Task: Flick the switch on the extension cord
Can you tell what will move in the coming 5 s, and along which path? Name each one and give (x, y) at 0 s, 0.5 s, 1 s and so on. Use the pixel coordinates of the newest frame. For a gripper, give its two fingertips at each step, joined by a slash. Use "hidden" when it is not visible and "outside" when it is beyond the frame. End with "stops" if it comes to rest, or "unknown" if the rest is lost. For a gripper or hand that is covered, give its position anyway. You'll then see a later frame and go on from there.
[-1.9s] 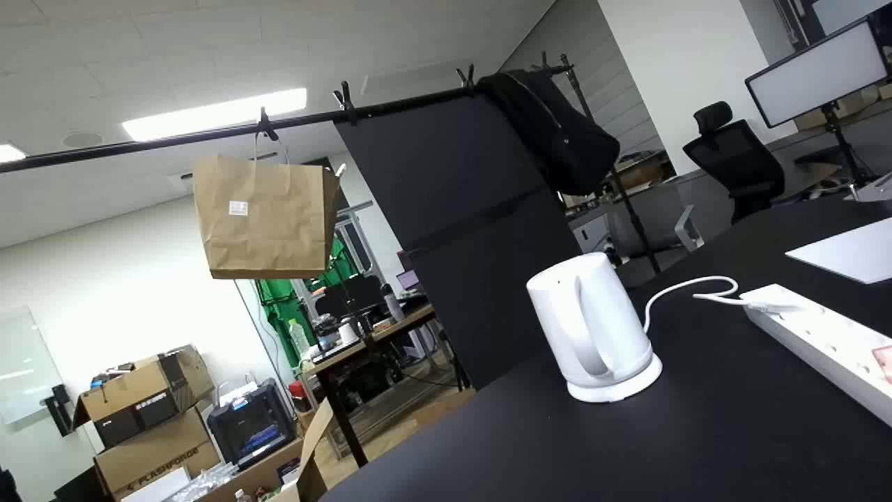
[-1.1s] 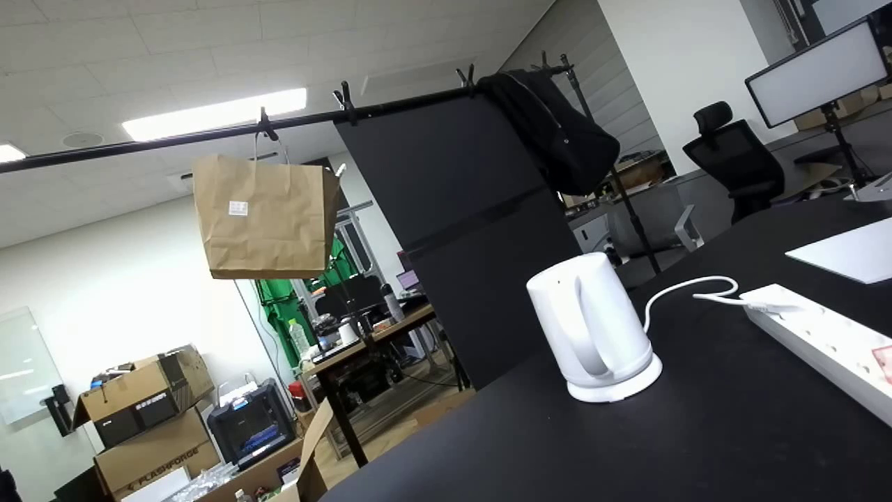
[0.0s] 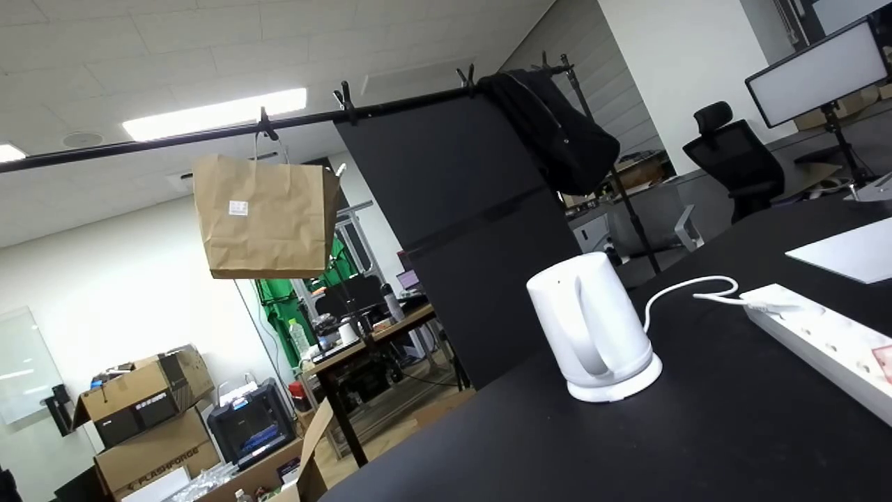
black two-finger robot gripper: outside (776, 107)/(838, 52) (759, 142)/(828, 83) (746, 170)/(819, 107) (746, 173)/(820, 110) (774, 193)/(839, 137) (835, 231)/(874, 201) (864, 259)/(884, 243) (886, 287)/(891, 277) (891, 303)/(891, 293) (891, 304)/(891, 294)

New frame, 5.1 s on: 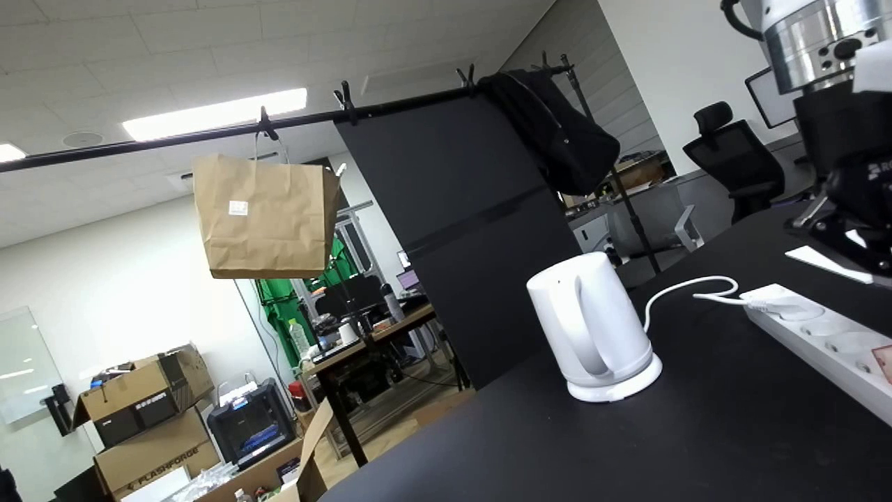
black two-finger robot gripper: (891, 304)/(891, 294) (891, 318)/(891, 308) (891, 333)/(891, 323) (891, 345)/(891, 335) (891, 355)/(891, 346) (891, 365)/(891, 356) (891, 377)/(891, 369) (891, 386)/(891, 378) (891, 390)/(891, 382) (889, 401)/(891, 391) (820, 360)/(827, 351)

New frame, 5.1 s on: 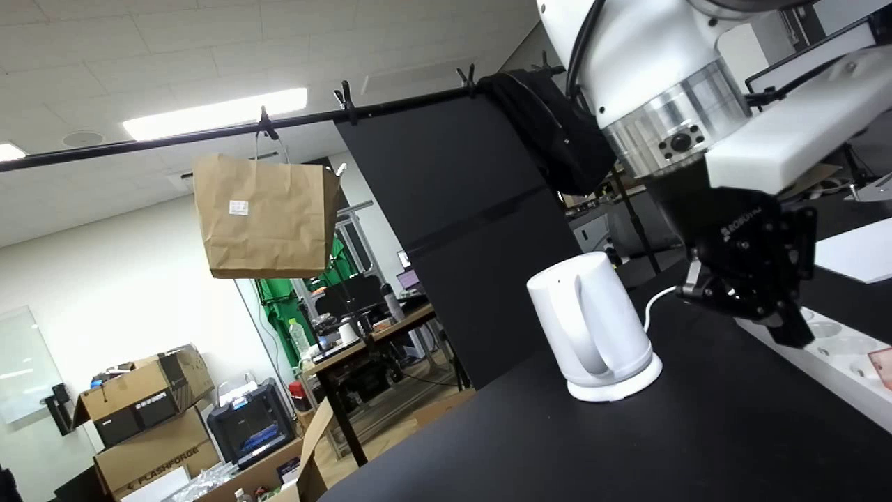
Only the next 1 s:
black two-finger robot gripper: (797, 346)/(806, 337) (766, 315)/(790, 295) (742, 291)/(791, 244)

